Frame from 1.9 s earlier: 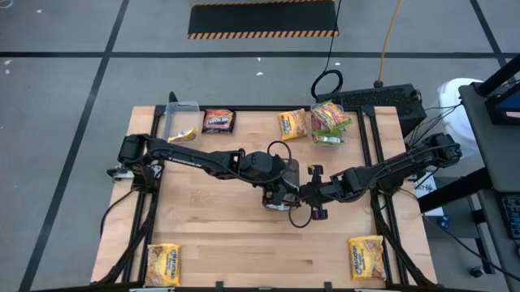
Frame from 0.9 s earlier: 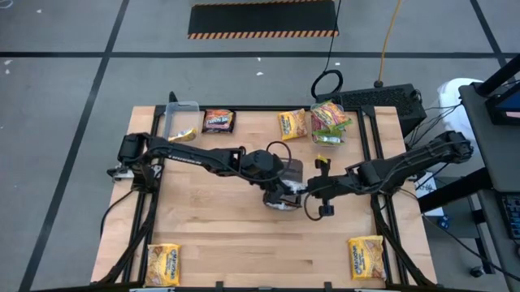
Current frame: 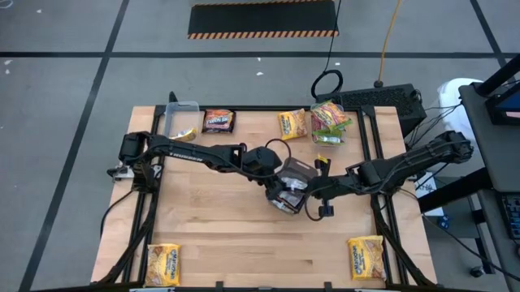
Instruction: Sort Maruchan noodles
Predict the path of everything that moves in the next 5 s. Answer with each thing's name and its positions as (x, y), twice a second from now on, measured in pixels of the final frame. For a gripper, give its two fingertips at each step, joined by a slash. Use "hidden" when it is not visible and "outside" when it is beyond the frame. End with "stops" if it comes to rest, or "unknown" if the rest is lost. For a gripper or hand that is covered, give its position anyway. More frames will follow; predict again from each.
dark plastic bin: (291, 185) (290, 185) (290, 185) (290, 185) (290, 185) (289, 185) (282, 183) stops
robot's left gripper: (284, 185)/(284, 186) (281, 183)/(282, 183) (279, 178)/(279, 179) (255, 179)/(255, 180) (255, 180)/(255, 181) (251, 181)/(251, 182) (244, 187)/(245, 188) (239, 183)/(240, 184) (221, 161)/(222, 162) (195, 161)/(196, 162) (193, 167)/(194, 168)
robot's right gripper: (304, 190)/(304, 189) (301, 192)/(301, 187) (306, 185)/(306, 180) (314, 190)/(314, 185) (315, 195)/(316, 191) (308, 196)/(308, 192) (301, 189)/(302, 185) (298, 188)/(299, 184) (300, 174)/(301, 169) (312, 164)/(313, 159) (352, 202)/(352, 198)

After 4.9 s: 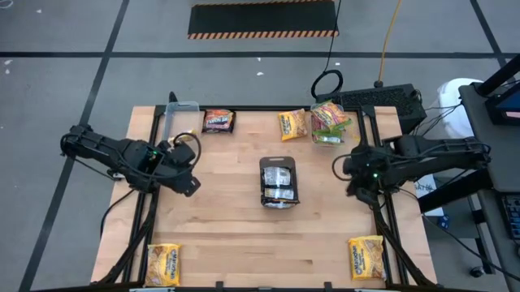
yellow Maruchan noodle packet: (366, 257) (366, 257) (366, 257) (366, 257) (366, 257) (366, 257) (362, 257) (358, 256) (351, 255) (339, 250) (332, 239)
robot's right gripper: (344, 194)/(344, 190) (361, 209)/(361, 206) (363, 221)/(363, 217) (360, 227)/(359, 223) (353, 236)/(352, 232) (358, 242)/(357, 238) (357, 244)/(356, 240) (354, 244)/(354, 242) (337, 245)/(337, 245) (329, 240)/(329, 240) (328, 226)/(328, 226)

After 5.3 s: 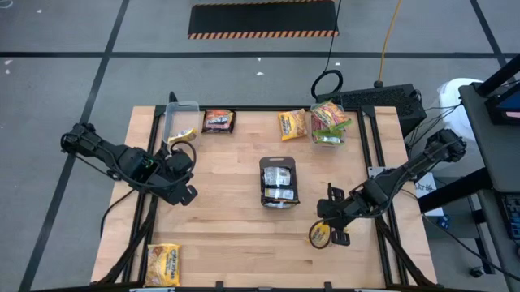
yellow Maruchan noodle packet: (326, 232) (309, 221) (294, 209) (279, 189) (272, 167) (259, 166) stops
robot's left gripper: (193, 175)/(194, 176) (193, 175)/(194, 176) (193, 175)/(194, 176) (193, 175)/(194, 176) (187, 161)/(188, 162) (181, 155)/(182, 156) (188, 152)/(189, 153) (191, 154)/(191, 155) (206, 157)/(207, 160) (233, 161)/(233, 164) (244, 163)/(244, 166)
robot's right gripper: (324, 224)/(324, 224) (315, 218)/(315, 218) (304, 204)/(304, 204) (282, 175)/(282, 175) (272, 157)/(272, 157) (256, 155)/(256, 155) stops

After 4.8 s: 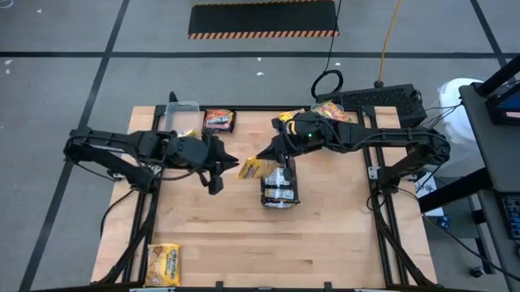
robot's left gripper: (239, 160)/(240, 164) (244, 161)/(245, 165) (253, 158)/(253, 162) (251, 151)/(252, 155) (251, 152)/(252, 155) (252, 157)/(253, 161) (254, 154)/(255, 158) (260, 158)/(260, 162) (260, 159)/(260, 159) (259, 156)/(259, 156) (257, 151)/(257, 151)

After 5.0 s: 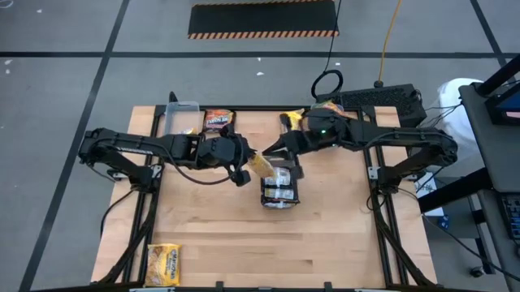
yellow Maruchan noodle packet: (259, 164) (239, 144) (207, 122) (182, 118) (179, 114) (180, 112) (186, 115) (181, 119) (186, 121) (184, 125) (183, 128)
robot's left gripper: (257, 151)/(257, 151) (239, 129)/(239, 129) (203, 107)/(203, 107) (175, 101)/(175, 101) (165, 96)/(165, 96) (173, 91)/(173, 91) (180, 96)/(180, 96) (174, 107)/(174, 107) (175, 110)/(175, 110) (175, 131)/(175, 131) (175, 131)/(176, 131)
robot's right gripper: (262, 154)/(261, 153) (286, 144)/(286, 144) (300, 144)/(300, 143) stops

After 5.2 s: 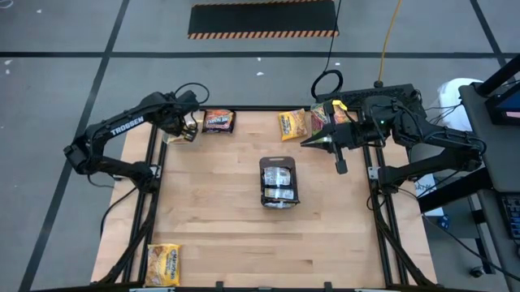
robot's left gripper: (175, 131)/(176, 131) (177, 137)/(178, 137) (172, 132)/(173, 132) (173, 119)/(174, 120) (179, 141)/(179, 142) (181, 140)/(181, 141) (203, 140)/(204, 141) (217, 150)/(217, 151) (227, 134)/(228, 137) (227, 129)/(229, 133) (236, 131)/(238, 135)
robot's right gripper: (301, 145)/(300, 144) (301, 145)/(300, 144) (301, 145)/(300, 144) (300, 137)/(300, 136) (295, 137)/(295, 136) (284, 136)/(285, 135) (286, 130)/(286, 129) stops

